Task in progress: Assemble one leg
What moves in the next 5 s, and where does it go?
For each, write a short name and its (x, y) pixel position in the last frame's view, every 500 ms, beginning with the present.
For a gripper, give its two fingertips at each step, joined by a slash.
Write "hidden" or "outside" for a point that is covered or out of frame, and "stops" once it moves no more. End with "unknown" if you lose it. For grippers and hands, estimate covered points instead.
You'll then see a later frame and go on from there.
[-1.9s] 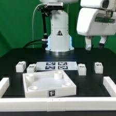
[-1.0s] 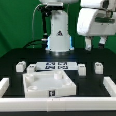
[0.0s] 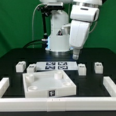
white square tabletop: (49, 84) (49, 84) (49, 84) (49, 84) (49, 84) (49, 84) (49, 84) (49, 83) (49, 83) (50, 84) (55, 85)
gripper: (76, 58)/(79, 53) (62, 62)/(60, 55) (58, 65)/(57, 56) (52, 66)/(51, 58) (43, 69)/(43, 60) (44, 72)/(44, 62) (45, 77)/(44, 67) (45, 77)/(44, 69) (45, 73)/(45, 72) (45, 73)/(45, 72) (56, 74)/(56, 72)

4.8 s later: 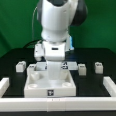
white square tabletop: (50, 85) (62, 86) (73, 87) (84, 88) (86, 88) (87, 88) stops
gripper: (49, 73)/(49, 72) (63, 75)/(63, 73) (75, 76)/(75, 75) (81, 78)/(80, 77) (84, 78)/(84, 77) (83, 80)/(82, 75) (84, 83)/(82, 72) (82, 80)/(80, 70) (83, 62)/(83, 54) (80, 62)/(85, 55) (76, 58)/(91, 57)

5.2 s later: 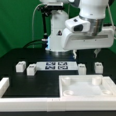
white table leg with tags: (99, 68) (99, 68) (99, 68) (99, 68) (99, 68) (99, 68) (99, 68) (99, 68) (99, 67) (97, 56) (99, 51)
gripper: (78, 58)/(93, 57) (93, 56)/(108, 55) (94, 56)/(108, 55) (92, 57)/(106, 56) (92, 61)/(106, 60) (93, 65)/(106, 64) (93, 68)/(106, 67) (96, 68)/(102, 67) (97, 68)/(103, 67) (94, 56)/(100, 56) (96, 49)/(103, 49)

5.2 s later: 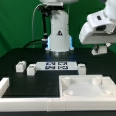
white table leg with tags: (100, 50) (99, 49) (94, 49) (103, 54) (109, 58) (110, 60) (110, 68) (109, 71) (108, 74) (108, 77) (108, 80)
gripper: (97, 49)/(104, 49) (95, 47)/(102, 46) (90, 46)/(98, 45) (94, 48)/(102, 47) (105, 55)/(114, 54) (105, 55)/(113, 54) (106, 65)/(115, 63) (103, 66)/(113, 65) (102, 68)/(111, 67) (103, 71)/(111, 70) (103, 74)/(111, 72)

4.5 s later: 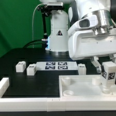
white table leg with tags: (108, 77) (108, 80) (108, 82) (108, 83) (108, 83) (108, 83) (108, 83) (108, 83) (107, 83) (107, 83) (106, 83)
gripper: (103, 71)/(111, 70) (103, 74)/(111, 72) (102, 78)/(110, 76) (100, 79)/(112, 77) (96, 80)/(115, 76) (97, 79)/(115, 76) (100, 73)/outside (97, 79)/outside (99, 79)/(115, 75) (102, 78)/(112, 77) (100, 77)/(110, 78)

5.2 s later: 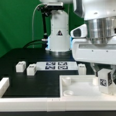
gripper: (101, 77)/(109, 78) (104, 76)/(109, 79) (101, 75)/(115, 81) (100, 78)/outside (99, 80)/outside (104, 79)/(115, 78) (102, 78)/(113, 78) (105, 78)/(112, 80) (104, 77)/(115, 81) (98, 78)/outside (97, 80)/outside

